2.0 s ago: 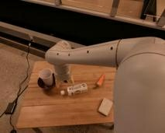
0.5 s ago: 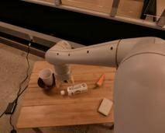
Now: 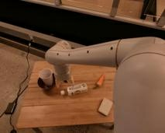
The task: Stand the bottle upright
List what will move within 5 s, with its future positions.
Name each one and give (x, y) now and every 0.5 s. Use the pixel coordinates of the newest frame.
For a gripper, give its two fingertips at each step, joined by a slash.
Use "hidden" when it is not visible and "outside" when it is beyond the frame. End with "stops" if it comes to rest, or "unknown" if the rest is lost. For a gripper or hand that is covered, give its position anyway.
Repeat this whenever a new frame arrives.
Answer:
robot's right gripper: (58, 87)/(74, 86) (58, 87)/(74, 86) (58, 87)/(74, 86) (59, 89)/(75, 86) (65, 89)/(79, 84) (72, 87)/(82, 78) (76, 89)/(81, 77) (82, 94)/(84, 81) (84, 95)/(83, 83) (81, 97)/(80, 84) (79, 96)/(78, 84)

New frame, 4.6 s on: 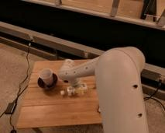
plastic bottle with white label and cap: (75, 90) (75, 90) (75, 90) (75, 88) (74, 86) (74, 83) (73, 75) (73, 70) (72, 69) stops
robot's right gripper: (81, 97)/(80, 84) (79, 96)/(77, 84) (76, 97)/(75, 85) (74, 97)/(73, 85) (73, 94)/(73, 88) (73, 84)/(73, 83) (71, 76)/(71, 75) (70, 70)/(71, 70) stops

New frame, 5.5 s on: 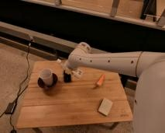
plastic bottle with white label and cap: (71, 69) (68, 64) (69, 63) (72, 65) (75, 68) (76, 70) (75, 71) (75, 72) (76, 72) (76, 72) (77, 72)
robot's right gripper: (69, 69)/(69, 68) (68, 64)/(68, 63) (69, 63)/(70, 62) (72, 67)/(73, 66) (75, 67)/(76, 66) (75, 69)/(76, 68) (74, 70)/(75, 69) (74, 71)/(75, 70) (74, 72)/(75, 71) (75, 73)/(76, 72) (77, 73)/(78, 73)

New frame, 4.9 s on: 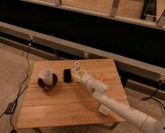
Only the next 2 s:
robot's right gripper: (77, 73)/(78, 73) (78, 73)/(79, 73) (76, 73)/(80, 71) (72, 76)/(84, 69) (72, 77)/(84, 69)

